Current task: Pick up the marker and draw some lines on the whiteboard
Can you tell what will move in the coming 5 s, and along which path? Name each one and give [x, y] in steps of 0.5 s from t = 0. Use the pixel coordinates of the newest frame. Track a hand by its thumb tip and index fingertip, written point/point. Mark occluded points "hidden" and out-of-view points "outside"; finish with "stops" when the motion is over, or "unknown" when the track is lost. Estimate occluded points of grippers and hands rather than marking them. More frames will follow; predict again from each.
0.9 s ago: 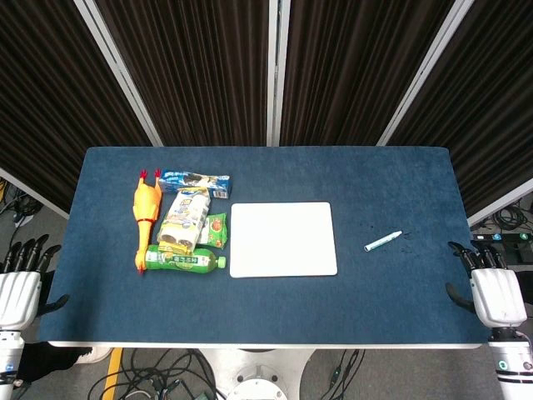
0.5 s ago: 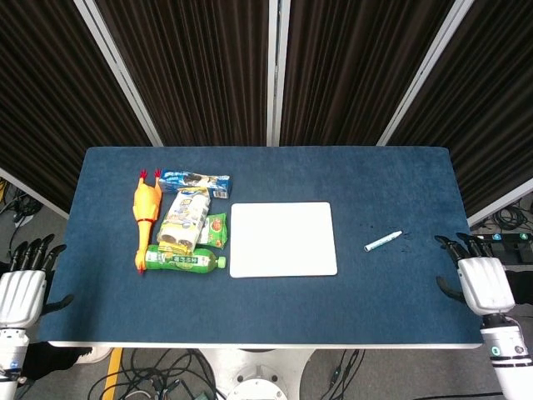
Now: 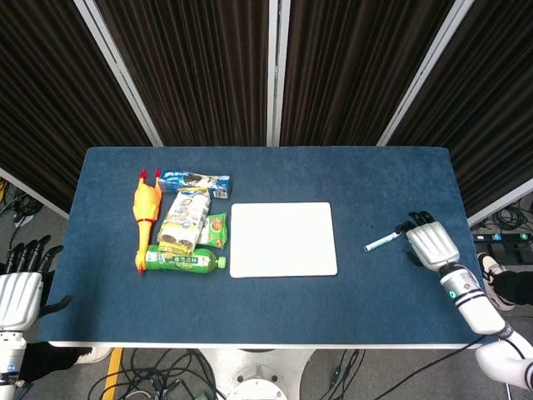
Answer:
white and teal marker: [383, 242] [383, 242] [380, 241] [363, 236] [320, 229] [301, 225] [290, 237] [296, 235] [293, 229] [293, 251] [301, 229]
right robot hand: [408, 253]/[396, 228] [377, 252]/[366, 236] [374, 249]/[362, 234] [357, 242]/[349, 229] [320, 231]/[319, 221] [302, 225]/[302, 217] [290, 235]/[290, 226] [297, 234]/[297, 225] [293, 229]/[291, 220] [294, 251]/[291, 242] [301, 229]/[298, 221]

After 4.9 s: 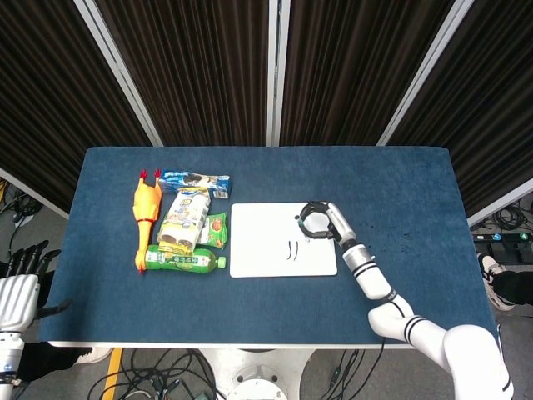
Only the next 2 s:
white and teal marker: [303, 228] [295, 233] [327, 231] [359, 230] [387, 233]
right robot hand: [302, 228]/[300, 220] [294, 234]/[291, 226] [324, 235]/[321, 224] [353, 236]/[349, 223] [376, 240]/[366, 226]

